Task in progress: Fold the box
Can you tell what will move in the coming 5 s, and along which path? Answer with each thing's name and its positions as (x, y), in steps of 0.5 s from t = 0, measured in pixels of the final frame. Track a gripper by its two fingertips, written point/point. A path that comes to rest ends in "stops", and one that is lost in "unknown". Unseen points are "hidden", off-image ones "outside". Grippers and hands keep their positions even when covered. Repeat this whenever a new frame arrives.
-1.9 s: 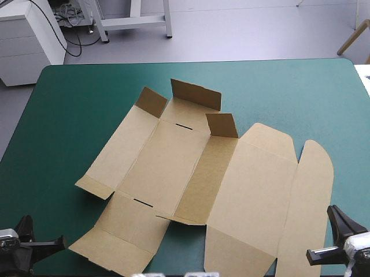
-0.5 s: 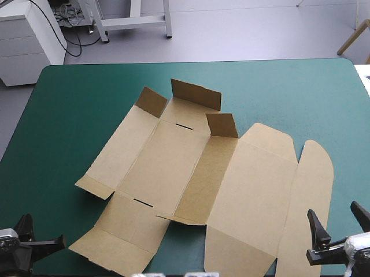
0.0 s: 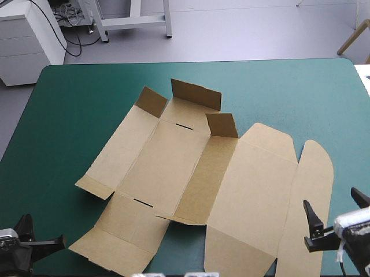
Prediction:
brown cardboard box: (209, 185) (209, 185) (209, 185) (209, 185) (209, 184) (210, 181) (196, 181) (187, 180) stops
right gripper: (305, 201)/(353, 188) (271, 140)/(314, 127) (237, 112)/(261, 99) (211, 126)/(226, 113) (216, 133)/(225, 124) (220, 131)/(221, 128) (200, 130)/(201, 127) (187, 130)/(187, 127) (190, 130)/(190, 127) (191, 131)/(192, 121) (185, 117)/(198, 99)

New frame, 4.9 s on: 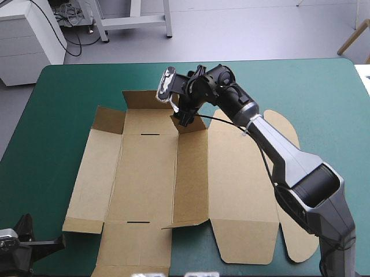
left gripper: (24, 215)/(29, 214) (14, 218)/(38, 212) (3, 215)/(45, 206) (0, 157)/(39, 150) (53, 152)/(74, 150) (61, 173)/(81, 165) (76, 191)/(100, 180) (88, 194)/(113, 185) (96, 187)/(112, 181) (106, 176)/(110, 173) (123, 147)/(126, 147)
right gripper: (182, 120)/(194, 102) (198, 101)/(219, 87) (243, 110)/(276, 98) (296, 163)/(335, 154) (305, 184)/(346, 175) (309, 187)/(349, 182) (310, 188)/(351, 184) (310, 188)/(350, 184) (309, 188)/(350, 184) (309, 188)/(348, 184) (306, 190)/(330, 187)

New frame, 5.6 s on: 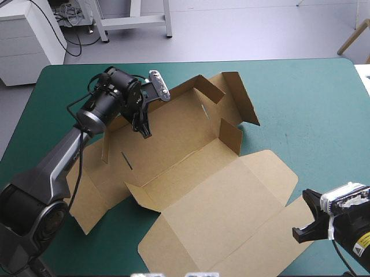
brown cardboard box: (194, 176) (204, 180) (205, 184) (205, 188) (206, 189) (206, 191) stops
left gripper: (145, 112)/(147, 114) (171, 114)/(172, 117) (179, 120)/(179, 117) (178, 123)/(178, 119) (181, 124)/(181, 120) (183, 126)/(183, 122) stops
right gripper: (303, 192)/(308, 190) (301, 193)/(305, 191) (300, 193)/(305, 191) (300, 193)/(305, 191) (299, 193)/(306, 190) (292, 188)/(314, 181) (285, 158)/(324, 150) (278, 101)/(311, 93) (283, 104)/(286, 86) (283, 123)/(288, 105) (284, 141)/(288, 125)

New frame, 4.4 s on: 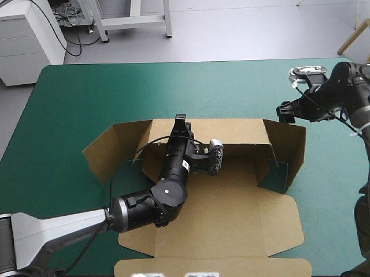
brown cardboard box: (205, 192) (203, 192) (202, 192) (202, 192) (202, 192) (201, 192) (201, 193) (197, 193) (195, 192) (199, 184) (201, 165)
left gripper: (183, 126)/(183, 122) (182, 126)/(182, 122) (182, 126)/(182, 122) (183, 127)/(183, 123) (184, 127)/(184, 123) (184, 128)/(184, 124) (185, 129)/(185, 125) (187, 130)/(187, 126) (192, 137)/(193, 127) (199, 151)/(202, 128) (198, 146)/(201, 131)
right gripper: (283, 121)/(287, 103) (285, 139)/(289, 122) (279, 160)/(283, 148) (268, 168)/(271, 160) (259, 173)/(262, 168) (250, 170)/(266, 164) (242, 166)/(271, 160) (246, 164)/(263, 161) (247, 158)/(253, 156) (239, 137)/(243, 136) (244, 123)/(248, 122)

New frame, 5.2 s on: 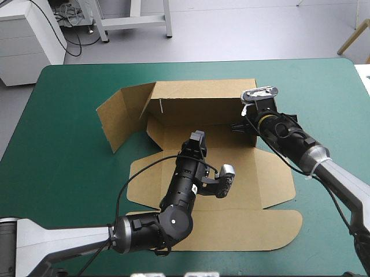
brown cardboard box: (202, 160) (201, 160) (201, 160) (199, 161) (194, 173) (190, 188) (194, 180) (211, 177) stops
left gripper: (198, 144)/(201, 132) (185, 126)/(186, 118) (106, 92)/(108, 95) (41, 105)/(43, 109) (36, 113)/(38, 116) (36, 115)/(38, 118) stops
right gripper: (247, 121)/(251, 121) (247, 122)/(251, 121) (247, 122)/(251, 121) (245, 121)/(250, 121) (244, 121)/(248, 121) (246, 148)/(251, 147) (250, 138)/(254, 138) (253, 124)/(257, 123) (254, 125)/(258, 124) (250, 127)/(266, 124) (251, 106)/(275, 102)

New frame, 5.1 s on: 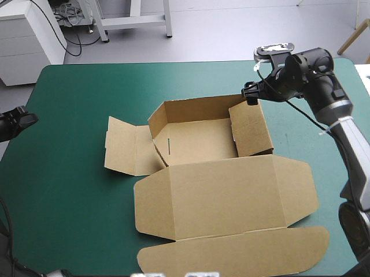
brown cardboard box: (212, 179) (212, 179) (212, 179) (211, 177) (211, 175) (205, 167) (186, 144) (173, 133) (177, 130) (188, 131) (190, 131)
left gripper: (36, 116)/(38, 119) (36, 116)/(39, 120) (37, 117)/(39, 120) (37, 116)/(40, 119) (38, 115)/(40, 118) (39, 115)/(41, 118) (43, 117)/(46, 121) (44, 112)/(46, 116) (70, 105)/(71, 109) (105, 97)/(106, 101) (131, 98)/(131, 103)
right gripper: (251, 104)/(276, 99) (249, 114)/(274, 109) (246, 124)/(272, 118) (247, 123)/(267, 119) (249, 120)/(260, 118) (251, 112)/(256, 111) (252, 89)/(257, 87) (245, 78)/(250, 76) (242, 74)/(247, 73) stops

